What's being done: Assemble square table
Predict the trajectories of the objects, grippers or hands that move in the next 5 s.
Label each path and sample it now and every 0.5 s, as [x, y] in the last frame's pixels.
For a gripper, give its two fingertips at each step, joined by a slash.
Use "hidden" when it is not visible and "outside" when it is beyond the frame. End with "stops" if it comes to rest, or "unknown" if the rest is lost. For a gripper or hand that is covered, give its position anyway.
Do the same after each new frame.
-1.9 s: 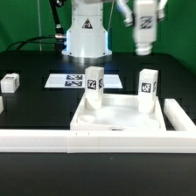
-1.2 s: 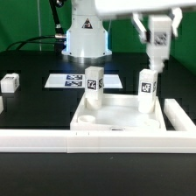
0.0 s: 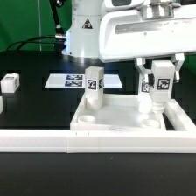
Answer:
white table leg: [162, 87] [158, 95] [157, 98] [156, 99] [155, 99] [154, 101] [158, 104] [161, 105] [161, 105] [162, 105] [163, 105]
white square tabletop: [119, 115] [119, 115] [119, 115] [119, 115] [119, 115] [119, 115] [121, 117] [123, 118] stops
gripper: [153, 84]/[169, 83] [148, 92]/[164, 90] [148, 96]/[165, 95] [147, 97]/[164, 95] [146, 96]/[163, 95] [145, 98]/[161, 97] [149, 103]/[166, 101] [150, 103]/[171, 101] [142, 104]/[178, 101] [142, 104]/[178, 101] [145, 97]/[183, 93]

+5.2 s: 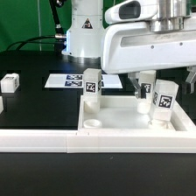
white table leg: [163, 105] [163, 105] [162, 104] [166, 104] [170, 105] [174, 105] [175, 105] [174, 105] [172, 105] stops
white square tabletop: [123, 118] [123, 118] [125, 118] [128, 118] [131, 118] [134, 118] stops
white table leg: [92, 89] [92, 89] [93, 89] [96, 89] [99, 89] [102, 89] stops
white table leg: [146, 90] [146, 90] [147, 90] [150, 90] [152, 90] [155, 90] stops
gripper: [145, 97]/[183, 93] [144, 101]/[181, 96] [154, 99]/[172, 98] [155, 100]/[172, 102] [160, 99]/[170, 104] [161, 99]/[170, 105] [156, 100]/[193, 104] [155, 101]/[193, 100] [165, 100]/[183, 101] [167, 98]/[182, 103] [171, 100]/[179, 106]

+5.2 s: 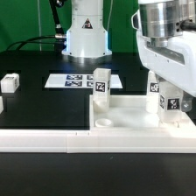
gripper: [168, 98]/[183, 108] [160, 99]/[194, 105] [162, 98]/outside [166, 99]/[188, 98] [166, 98]/[184, 100] [170, 97]/[181, 102] [169, 98]/[176, 103] [157, 101]/[192, 105] [154, 99]/[194, 97] [164, 99]/[183, 99] [162, 98]/[178, 100]

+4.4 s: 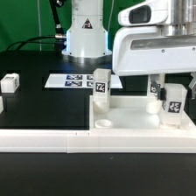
white table leg: [173, 107] [171, 107] [171, 108] [173, 108] [171, 108] [170, 108] [170, 108] [169, 108] stops
gripper: [164, 99]/[186, 98] [162, 98]/[180, 100] [167, 97]/[176, 102] [172, 96]/[172, 102] [166, 96]/[183, 105] [158, 98]/[191, 104] [160, 103]/[192, 108] [168, 104]/[182, 108] [168, 104]/[174, 111] [157, 105]/[192, 109] [151, 106]/[189, 105]

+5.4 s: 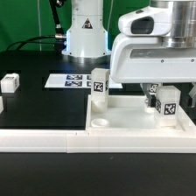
white table leg: [167, 108] [169, 109] [170, 109] [170, 109] [171, 109] [171, 109] [172, 109] [170, 109] [171, 108] [167, 107] [163, 107]
white square tabletop: [131, 117] [131, 118] [134, 118] [134, 118] [134, 118] [134, 118] [134, 118] [134, 117] [134, 117] [130, 113] [129, 113]
white table leg: [100, 89] [100, 89] [102, 89] [102, 89] [102, 89] [102, 89] [102, 89] [102, 89] [102, 88] [103, 82] [103, 82]
gripper: [154, 106]/[186, 106] [162, 105]/[180, 107] [165, 104]/[175, 110] [167, 104]/[174, 110] [160, 103]/[191, 111] [154, 105]/[194, 106] [159, 108]/[184, 108] [167, 106]/[180, 110] [171, 105]/[177, 112] [167, 105]/[165, 112] [166, 106]/[164, 112]

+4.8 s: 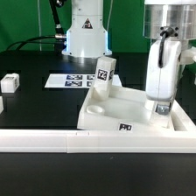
white square tabletop: [128, 111] [130, 116] stops
white table leg: [104, 77] [101, 88] stops
gripper: [167, 106]/[165, 111] [166, 104]/[164, 114] [166, 103]/[164, 116] [165, 100]/[164, 112] [130, 59]/[138, 61] [120, 63]/[143, 64] [38, 68]/[65, 70] [31, 70]/[63, 71] outside/[28, 71] outside/[21, 71] outside/[6, 80]

